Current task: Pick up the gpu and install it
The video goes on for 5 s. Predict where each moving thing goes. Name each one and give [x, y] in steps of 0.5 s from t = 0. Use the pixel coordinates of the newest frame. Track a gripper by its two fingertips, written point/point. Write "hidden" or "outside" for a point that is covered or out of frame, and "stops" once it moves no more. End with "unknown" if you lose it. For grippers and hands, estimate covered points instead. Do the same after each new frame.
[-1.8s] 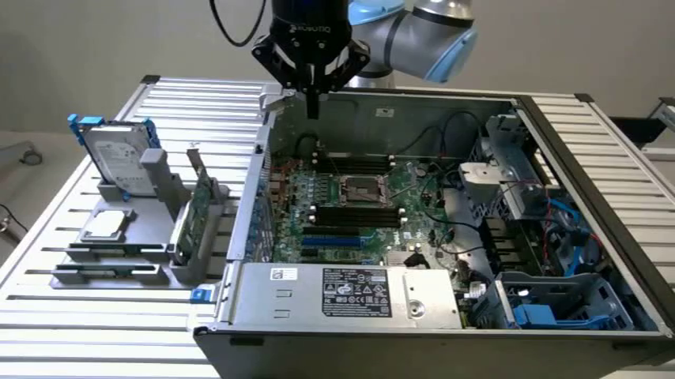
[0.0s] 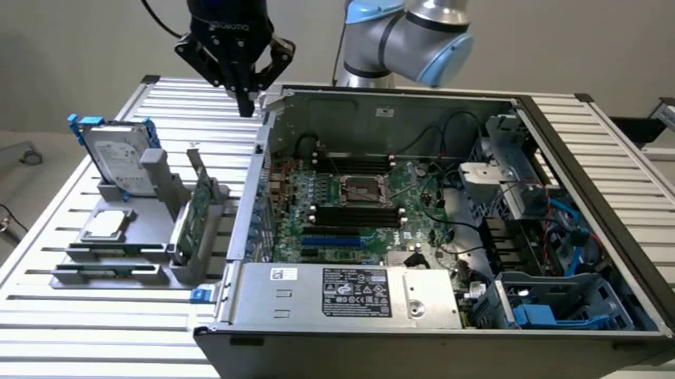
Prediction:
gripper: [249, 113]/[248, 113] [230, 114]/[229, 114] [212, 116]/[212, 116] [196, 120]/[195, 120] [182, 124]/[182, 124] [181, 127]/[180, 127] [179, 128]/[179, 128] [176, 131]/[176, 131] stops

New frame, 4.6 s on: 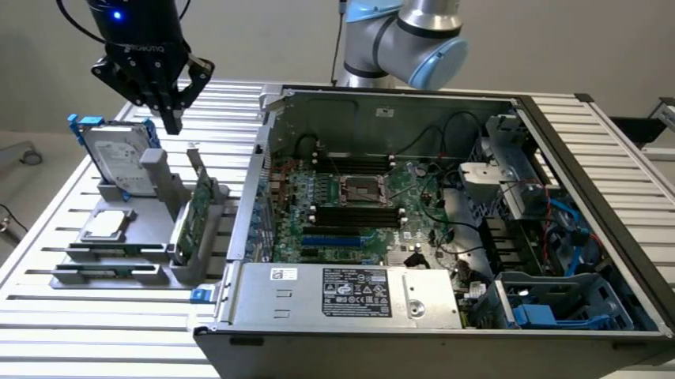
gripper: [175, 131]/[175, 131] [178, 131]/[172, 131] [184, 132]/[166, 131] [186, 137]/[165, 137] [187, 144]/[166, 144] [186, 151]/[165, 151] [184, 159]/[164, 159] [183, 169]/[163, 169] [183, 178]/[162, 177] [183, 186]/[163, 186] [184, 192]/[164, 192]

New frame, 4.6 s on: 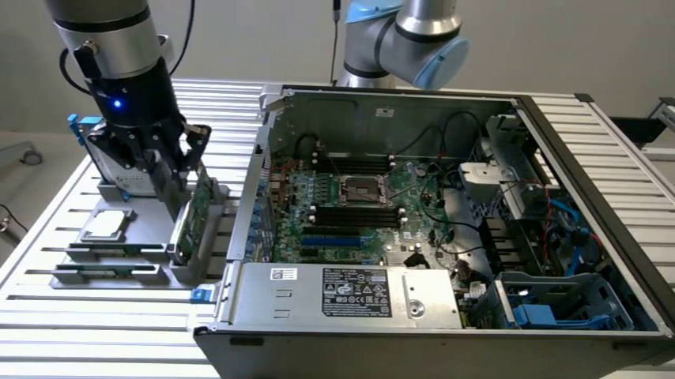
gripper: [183, 187]/[163, 187] [185, 193]/[165, 193] [191, 198]/[172, 198] [193, 202]/[174, 202] [195, 206]/[176, 206] stops

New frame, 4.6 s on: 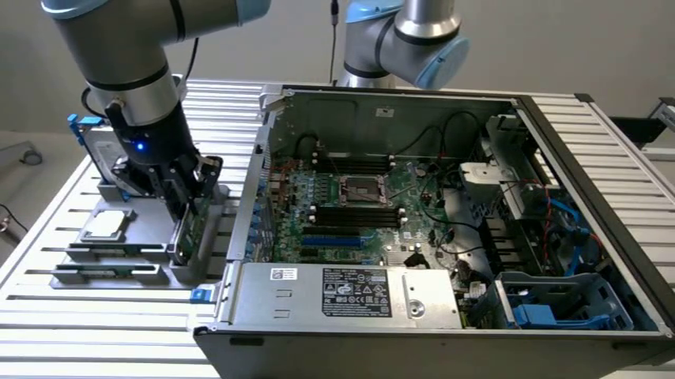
green graphics card: [192, 216] [192, 216] [192, 216] [192, 216] [192, 216] [192, 216] [192, 216] [191, 216] [189, 211] [186, 205] [181, 197]
gripper: [197, 211]/[179, 211] [197, 210]/[178, 210] [197, 211]/[179, 211] [197, 211]/[179, 211] [197, 211]/[179, 211] [194, 211]/[182, 211] [194, 211]/[182, 211] [194, 211]/[182, 211] [192, 207]/[181, 207] [189, 198]/[178, 198] [185, 187]/[173, 187]

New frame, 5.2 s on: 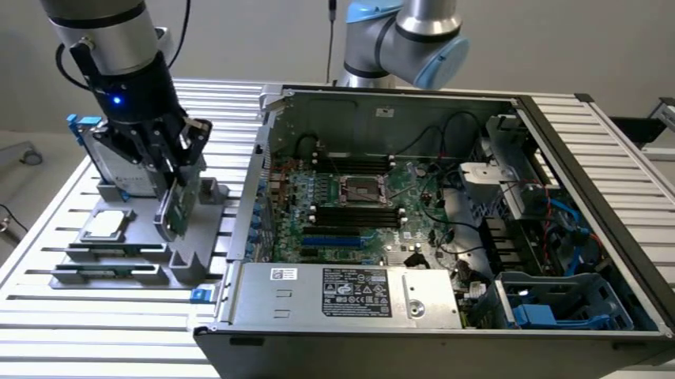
green graphics card: [178, 192] [174, 180] [169, 169] [166, 157] [172, 145] [182, 133] [195, 123] [214, 122] [234, 123] [254, 125] [273, 128]
gripper: [183, 182]/[171, 182] [178, 170]/[166, 170] [173, 158]/[160, 157] [170, 144]/[156, 144] [177, 129]/[163, 129] [186, 113]/[171, 113] [200, 104]/[185, 103] [220, 103]/[205, 103] [240, 104]/[225, 103] [261, 105]/[246, 104] [281, 108]/[267, 107]

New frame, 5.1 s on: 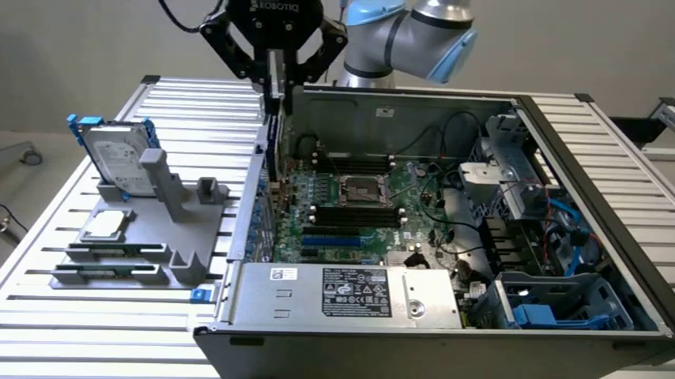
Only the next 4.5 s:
green graphics card: [277, 128] [298, 135] [320, 142] [341, 149] [353, 154] [366, 158] [371, 160] stops
gripper: [285, 109]/[271, 109] [306, 117]/[292, 117] [326, 124]/[312, 124] [345, 130]/[331, 130] [363, 136]/[350, 136] [372, 141]/[359, 140] stops

